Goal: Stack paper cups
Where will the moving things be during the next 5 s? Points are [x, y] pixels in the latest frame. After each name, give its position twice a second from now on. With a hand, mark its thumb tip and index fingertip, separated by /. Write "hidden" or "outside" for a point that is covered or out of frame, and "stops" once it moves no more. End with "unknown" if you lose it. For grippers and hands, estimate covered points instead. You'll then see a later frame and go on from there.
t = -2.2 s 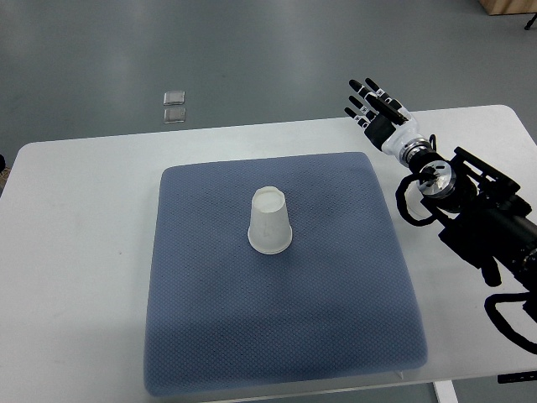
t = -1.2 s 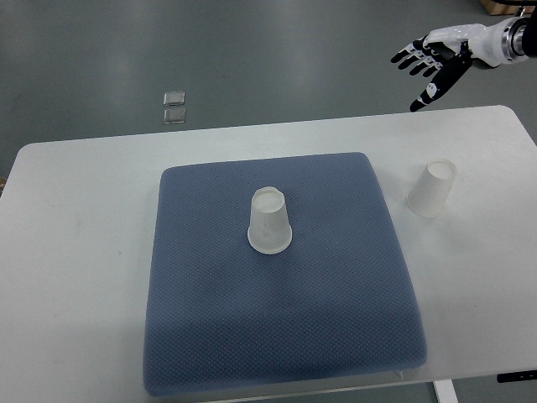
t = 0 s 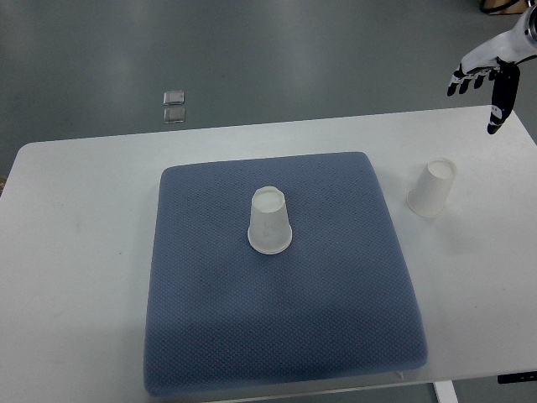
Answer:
white paper cup: [431, 189] [431, 189] [431, 189] [431, 189] [430, 190] [433, 183] [440, 153] [455, 81] [376, 74] [296, 112] [269, 141]
five-fingered robot hand: [491, 132]/[449, 94] [462, 162]/[437, 118] [441, 184]/[419, 142] [440, 194]/[420, 154] [443, 195]/[426, 162] [446, 187]/[431, 157] [455, 155]/[437, 125] [476, 81]/[449, 48] [396, 75]/[364, 40] [314, 112]/[279, 77] [286, 140]/[252, 106]

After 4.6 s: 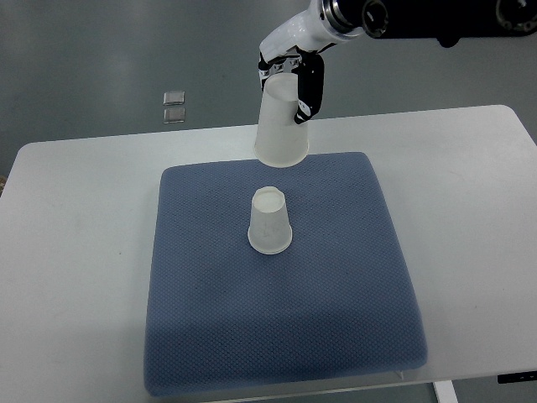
white paper cup: [281, 122] [266, 146] [252, 170] [260, 175] [269, 175] [269, 178] [269, 188] [269, 216] stops
five-fingered robot hand: [298, 121]/[263, 86] [282, 145]/[249, 112] [267, 170]/[235, 137] [275, 175]/[243, 143] [283, 176]/[253, 144] [284, 179]/[254, 147] [286, 183]/[255, 151] [271, 167]/[244, 130] [272, 126]/[256, 86] [338, 93]/[323, 62] [384, 102]/[371, 72]

